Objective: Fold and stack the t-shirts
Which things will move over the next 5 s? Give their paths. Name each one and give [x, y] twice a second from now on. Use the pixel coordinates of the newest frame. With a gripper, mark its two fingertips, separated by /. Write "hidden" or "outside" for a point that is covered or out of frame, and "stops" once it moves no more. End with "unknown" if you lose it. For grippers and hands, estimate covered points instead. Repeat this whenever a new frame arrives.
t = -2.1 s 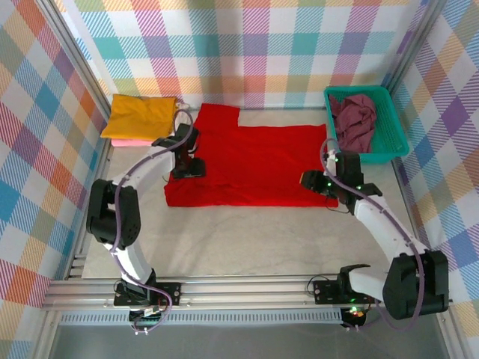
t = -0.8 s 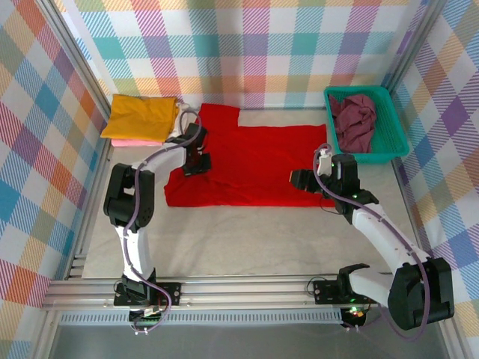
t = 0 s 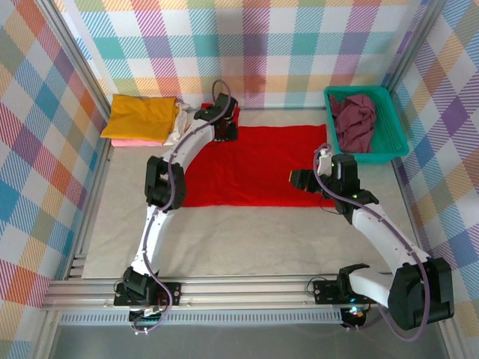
red t-shirt: [250, 162] [250, 162] [250, 162] [250, 176] [249, 195] [245, 197] stops
robot's left gripper: [226, 136]/[231, 136] [202, 160]/[207, 159] [186, 190]/[189, 189] [187, 209]/[190, 207] [183, 231]/[185, 230] [183, 169]/[190, 167] [204, 121]/[211, 120] [194, 130]/[204, 128] [201, 128]/[208, 125] [209, 126]/[210, 126] [211, 121]/[212, 121]
robot's right gripper: [292, 174]/[304, 175] [291, 171]/[291, 171] [293, 183]/[293, 183] [298, 201]/[298, 201] [303, 217]/[303, 217] [298, 176]/[301, 178] [291, 163]/[296, 165] [289, 175]/[294, 177] [289, 174]/[294, 175] [287, 171]/[293, 172] [308, 152]/[316, 155]

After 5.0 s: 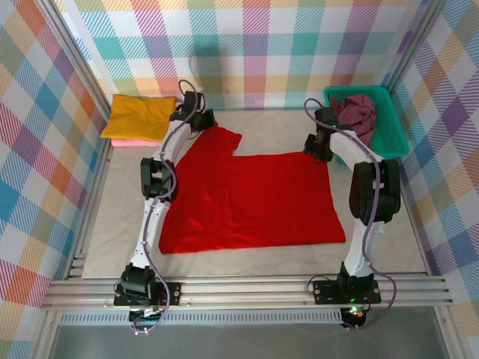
red t-shirt: [245, 197] [245, 197] [243, 197] [240, 193] [238, 189] [238, 189] [239, 190] [239, 191] [243, 197] [244, 201] [244, 203]
robot's left gripper: [211, 121]/[212, 121] [208, 114]/[208, 114] [200, 113]/[200, 112] [187, 112]/[187, 112] [184, 112]/[185, 112] [186, 111]/[187, 111] [191, 110]/[191, 110] [190, 117]/[191, 117] [182, 145]/[182, 145] [165, 151]/[165, 151] [160, 168]/[160, 168]
robot's right gripper: [308, 152]/[316, 155] [313, 151]/[323, 154] [310, 148]/[323, 152] [309, 146]/[322, 150] [304, 140]/[318, 145] [307, 144]/[312, 146] [314, 139]/[314, 139] [314, 147]/[314, 147] [315, 156]/[315, 156] [320, 159]/[320, 159] [322, 160]/[322, 160]

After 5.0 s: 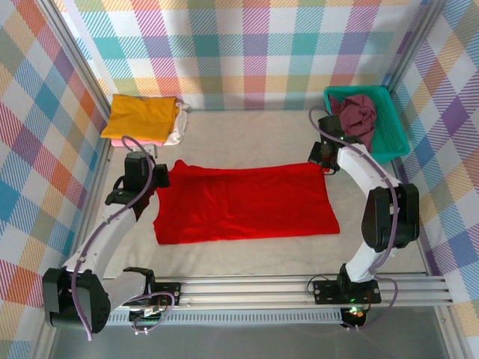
robot's left gripper: [160, 169]/[160, 168] [163, 185]/[163, 185] [160, 194]/[165, 193] [165, 198]/[175, 195] [186, 187]/[196, 186] [194, 188]/[194, 188] [194, 192]/[194, 192] [204, 214]/[207, 214] [196, 196]/[199, 196] [188, 197]/[188, 197] [192, 186]/[193, 186]
robot's right gripper: [322, 160]/[322, 160] [322, 173]/[322, 173] [321, 180]/[322, 181] [318, 185]/[324, 187] [287, 181]/[295, 182] [286, 180]/[294, 181] [285, 179]/[295, 181] [288, 179]/[300, 182] [293, 177]/[305, 179] [307, 175]/[307, 175] [307, 186]/[307, 186]

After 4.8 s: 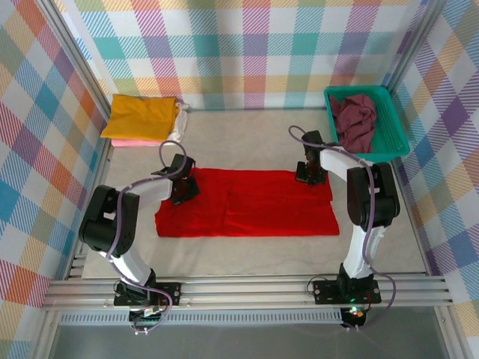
red t-shirt: [246, 203] [250, 192] [245, 193] [241, 193] [242, 191] [250, 177] [250, 178] [250, 178] [251, 175] stops
robot's left gripper: [190, 195]/[190, 194] [203, 163]/[203, 162] [217, 141]/[217, 141] [199, 150]/[199, 150] [209, 150]/[209, 150] [240, 130]/[240, 130] [224, 110]/[224, 110] [229, 153]/[229, 153] [234, 146]/[234, 146] [233, 144]/[233, 144] [206, 132]/[230, 125]
robot's right gripper: [306, 181]/[306, 181] [304, 199]/[304, 199] [276, 226]/[277, 226] [259, 177]/[259, 177] [267, 175]/[268, 175] [279, 182]/[283, 182] [279, 169]/[279, 169] [280, 163]/[280, 163] [279, 156]/[279, 156] [279, 156]/[279, 156] [274, 148]/[298, 151]

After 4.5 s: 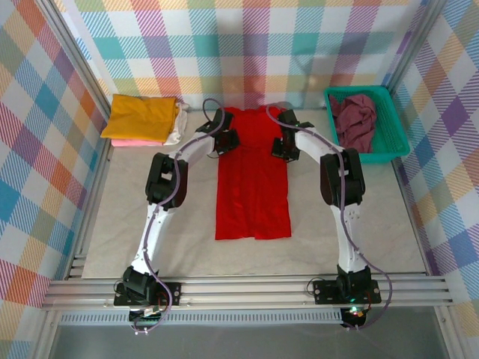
robot's left gripper: [233, 144]/[233, 144] [206, 133]/[230, 126] [192, 194]/[208, 191] [203, 219]/[215, 216] [210, 233]/[221, 230] [213, 237]/[222, 235] [217, 234]/[225, 233] [219, 234]/[225, 233] [220, 233]/[220, 233] stops
robot's right gripper: [279, 156]/[280, 156] [274, 149]/[299, 152] [284, 197]/[304, 200] [282, 211]/[298, 215] [282, 218]/[298, 224] [281, 219]/[297, 225] [282, 221]/[297, 227] [281, 221]/[297, 227] [282, 222]/[295, 228] [275, 228]/[286, 233] [281, 232]/[283, 232]

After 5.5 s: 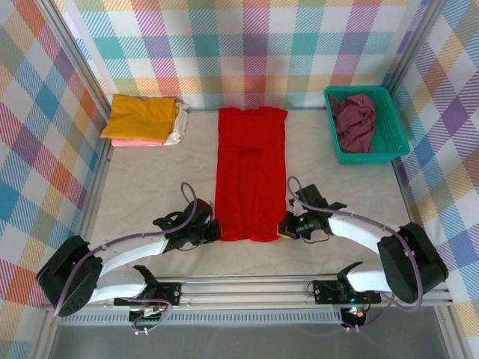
red t-shirt: [251, 175] [250, 182] [250, 170] [251, 160] [251, 158] [251, 156] stops
robot's left gripper: [219, 233]/[219, 233] [214, 241]/[214, 241] [215, 209]/[215, 209] [221, 174]/[221, 174] [222, 169]/[222, 169] [221, 164]/[222, 164] [211, 130]/[223, 128] [231, 173]/[234, 173] [242, 156]/[244, 156] [229, 124]/[231, 124] [223, 151]/[225, 150]
robot's right gripper: [278, 233]/[278, 233] [283, 241]/[283, 241] [282, 209]/[282, 209] [280, 179]/[280, 179] [280, 172]/[280, 172] [280, 163]/[280, 163] [282, 133]/[291, 140] [271, 175]/[271, 175] [273, 166]/[273, 166] [276, 168]/[276, 168] [269, 171]/[269, 171]

